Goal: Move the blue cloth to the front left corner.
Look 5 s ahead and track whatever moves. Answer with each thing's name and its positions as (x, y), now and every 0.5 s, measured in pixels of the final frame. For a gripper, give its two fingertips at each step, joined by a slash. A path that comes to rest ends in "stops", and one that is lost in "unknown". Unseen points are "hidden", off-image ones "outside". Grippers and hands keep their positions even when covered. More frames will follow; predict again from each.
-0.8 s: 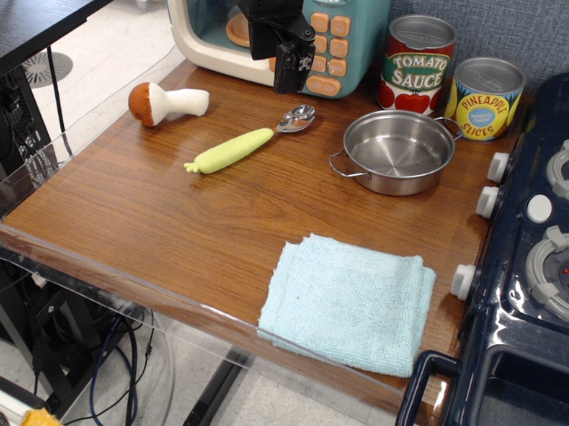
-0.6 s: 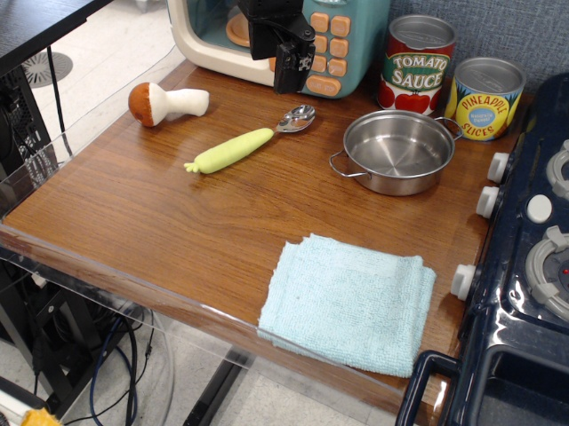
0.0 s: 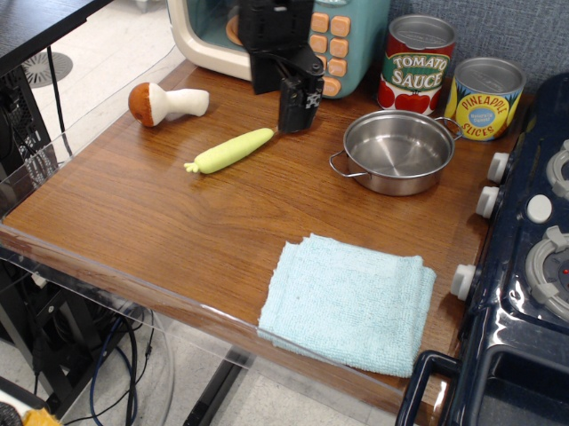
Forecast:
light blue cloth: (347, 304) (347, 304) (347, 304) (346, 304) (345, 304) (338, 299) (277, 267) (197, 242) (140, 225) (105, 210) (90, 199)
black robot gripper: (265, 92)/(293, 131) (286, 132)/(330, 177) (327, 197)/(369, 250) (358, 260)/(393, 319) (339, 280)/(373, 335) (332, 276)/(366, 328) (267, 248)/(304, 291) (184, 229)/(227, 260) (124, 216)/(173, 238) (89, 201)/(140, 219) (75, 187)/(127, 203)

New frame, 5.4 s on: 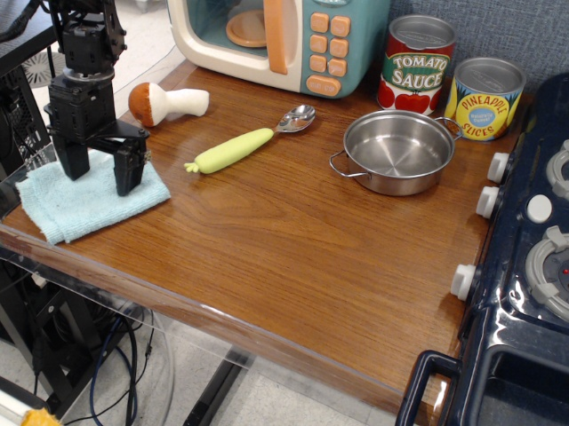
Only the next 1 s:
black robot gripper: (76, 177)/(127, 193) (90, 150)/(143, 170) (87, 122)/(141, 146)

